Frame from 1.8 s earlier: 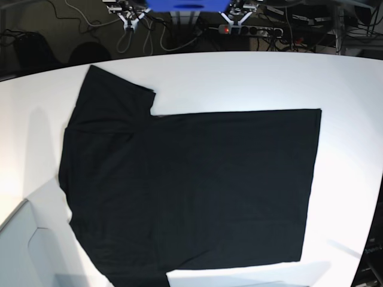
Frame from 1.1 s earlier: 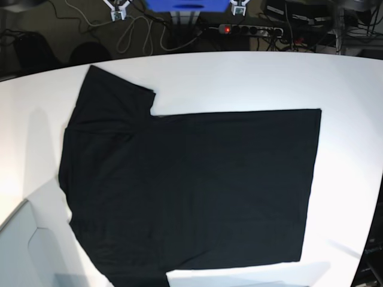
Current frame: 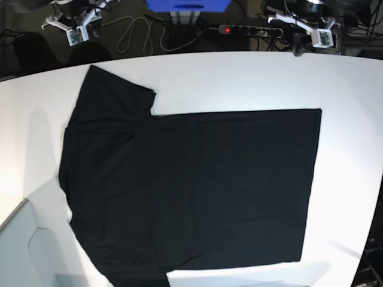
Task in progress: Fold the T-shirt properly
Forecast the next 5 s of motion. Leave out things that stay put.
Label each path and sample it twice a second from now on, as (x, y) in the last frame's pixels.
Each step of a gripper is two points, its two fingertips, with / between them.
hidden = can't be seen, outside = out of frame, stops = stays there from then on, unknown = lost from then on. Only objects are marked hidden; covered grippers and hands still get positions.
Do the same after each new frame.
black T-shirt: (181, 184) (181, 184) (181, 184) (181, 184) (181, 184) (181, 184) (181, 184) (181, 184) (181, 183) (179, 172) (178, 162)
robot's left gripper: (304, 53)/(303, 53) (322, 87)/(305, 89) (336, 103)/(323, 109) (330, 108)/(318, 113) (323, 110)/(323, 110) (322, 108)/(322, 108) (322, 105)/(322, 105) (322, 103)/(321, 104) (322, 102)/(321, 102) (321, 93)/(320, 94) (321, 80)/(321, 81)
robot's right gripper: (90, 42)/(79, 44) (94, 63)/(73, 67) (93, 66)/(72, 71) (93, 66)/(72, 71) (93, 70)/(72, 75) (93, 88)/(66, 92) (91, 89)/(66, 91) (93, 90)/(75, 92) (89, 90)/(88, 90) (82, 84)/(81, 84) (71, 71)/(70, 72)

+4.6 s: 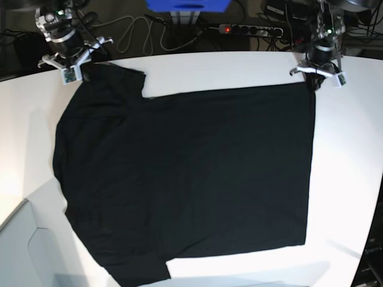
black T-shirt: (178, 170) (178, 160) (178, 154) (178, 151) (179, 157) (182, 174) (183, 181) (184, 183) stops
robot's left gripper: (320, 86)/(319, 87) (321, 79)/(320, 80) (329, 77)/(328, 77) (328, 72)/(327, 72) (330, 86)/(329, 86) (334, 110)/(334, 110) (336, 119)/(335, 120) (339, 129)/(338, 130) (337, 133)/(336, 134) (334, 134)/(334, 134) (337, 151)/(336, 151)
robot's right gripper: (80, 85)/(78, 85) (71, 69)/(70, 69) (73, 60)/(72, 60) (72, 61)/(70, 61) (68, 102)/(67, 102) (63, 148)/(62, 148) (68, 174)/(67, 174) (83, 192)/(82, 192) (90, 192)/(89, 193) (91, 208)/(90, 208) (91, 201)/(90, 202)

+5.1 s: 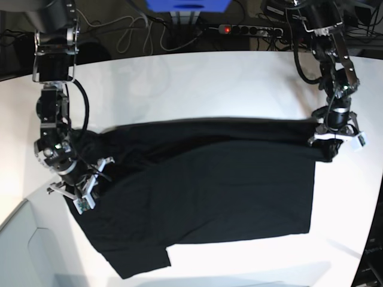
black T-shirt: (185, 185) (184, 187) (184, 188) (183, 188) (183, 188) (183, 188) (182, 186) (180, 176) (179, 155) (178, 147) (176, 139)
robot's left gripper: (338, 155)/(337, 155) (336, 155)/(336, 155) (329, 163)/(329, 163) (333, 152)/(320, 161) (328, 131)/(316, 139) (329, 126)/(318, 134) (323, 128)/(322, 129) (324, 119)/(323, 120) (334, 103)/(333, 104) (324, 81)/(324, 81) (324, 72)/(323, 73)
robot's right gripper: (91, 202)/(90, 202) (81, 204)/(80, 204) (83, 194)/(82, 194) (88, 198)/(74, 202) (74, 176)/(59, 179) (62, 158)/(42, 159) (59, 145)/(43, 146) (51, 137)/(49, 137) (43, 126)/(41, 127) (46, 90)/(45, 90) (40, 86)/(39, 87)

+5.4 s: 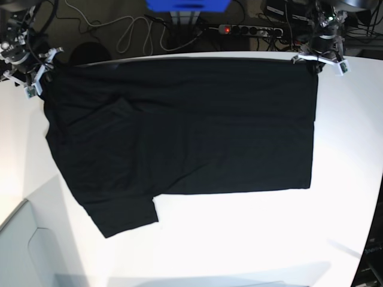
robot's left gripper: (323, 71)/(321, 72) (341, 71)/(328, 78) (362, 115)/(348, 123) (354, 153)/(341, 162) (333, 169)/(320, 176) (334, 171)/(321, 178) (323, 174)/(309, 180) (316, 177)/(311, 178) (310, 178)/(309, 178) (312, 173)/(311, 173) (321, 170)/(320, 170)
robot's right gripper: (46, 84)/(33, 89) (41, 94)/(21, 99) (52, 152)/(32, 157) (79, 208)/(62, 207) (75, 198)/(58, 194) (84, 191)/(67, 190) (84, 189)/(67, 188) (83, 189)/(68, 188) (76, 186)/(75, 185) (72, 182)/(71, 182) (65, 181)/(64, 181)

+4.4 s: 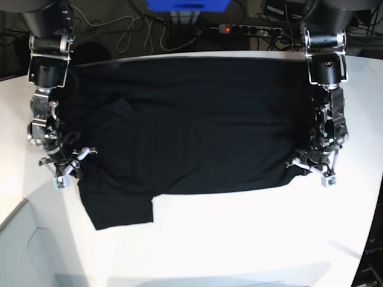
black T-shirt: (175, 131) (176, 129) (175, 118) (173, 108) (173, 103) stops
robot's left gripper: (313, 171)/(312, 171) (320, 171)/(319, 172) (326, 156)/(325, 156) (327, 137)/(326, 137) (323, 126)/(323, 126) (330, 122)/(314, 128) (329, 128)/(314, 135) (323, 133)/(320, 135) (322, 136)/(322, 136) (323, 133)/(322, 133) (323, 132)/(323, 132)
robot's right gripper: (76, 180)/(75, 180) (65, 182)/(64, 182) (56, 165)/(55, 165) (47, 150)/(46, 151) (47, 144)/(45, 144) (48, 143)/(47, 144) (53, 142)/(53, 143) (53, 144)/(52, 144) (57, 143)/(48, 145) (60, 150)/(40, 155) (56, 175)/(37, 177)

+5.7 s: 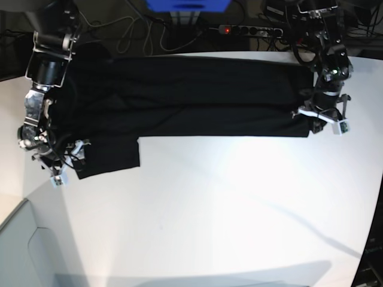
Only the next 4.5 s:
black T-shirt: (173, 103) (172, 105) (171, 106) (172, 110) (174, 116) (176, 121) (177, 119) (178, 107) (177, 100) (176, 99)
robot's left gripper: (323, 132)/(323, 132) (323, 131)/(323, 131) (333, 135)/(332, 135) (334, 138)/(334, 138) (339, 161)/(339, 161) (338, 173)/(338, 173) (337, 170)/(336, 170) (333, 156)/(333, 156) (326, 127)/(326, 127) (324, 123)/(324, 123)
robot's right gripper: (79, 166)/(61, 169) (73, 169)/(73, 169) (60, 189)/(60, 189) (60, 197)/(60, 197) (47, 199)/(47, 199) (48, 205)/(48, 205) (52, 192)/(52, 192) (44, 158)/(43, 158) (53, 122)/(53, 122) (55, 108)/(54, 108)

